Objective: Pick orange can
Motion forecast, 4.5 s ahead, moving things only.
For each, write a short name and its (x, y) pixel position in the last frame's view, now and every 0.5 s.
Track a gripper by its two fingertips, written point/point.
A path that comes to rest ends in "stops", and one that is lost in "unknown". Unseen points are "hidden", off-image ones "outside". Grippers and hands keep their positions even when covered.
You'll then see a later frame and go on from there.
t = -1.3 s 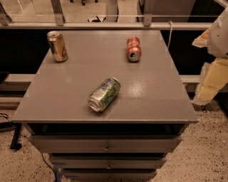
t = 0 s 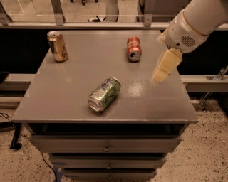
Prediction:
orange can: (58, 46) (58, 46) (58, 46) (58, 46) (58, 46) (58, 46) (58, 46) (58, 45) (59, 44) (63, 40)
robot gripper: (153, 83)/(157, 39) (121, 71)/(135, 34) (92, 59)/(113, 29) (87, 61)/(108, 32) (75, 63)/(94, 35) (63, 61)/(78, 37) (57, 55)/(70, 35) (51, 48)/(62, 34) (50, 44)/(60, 32) (55, 39)/(65, 28)

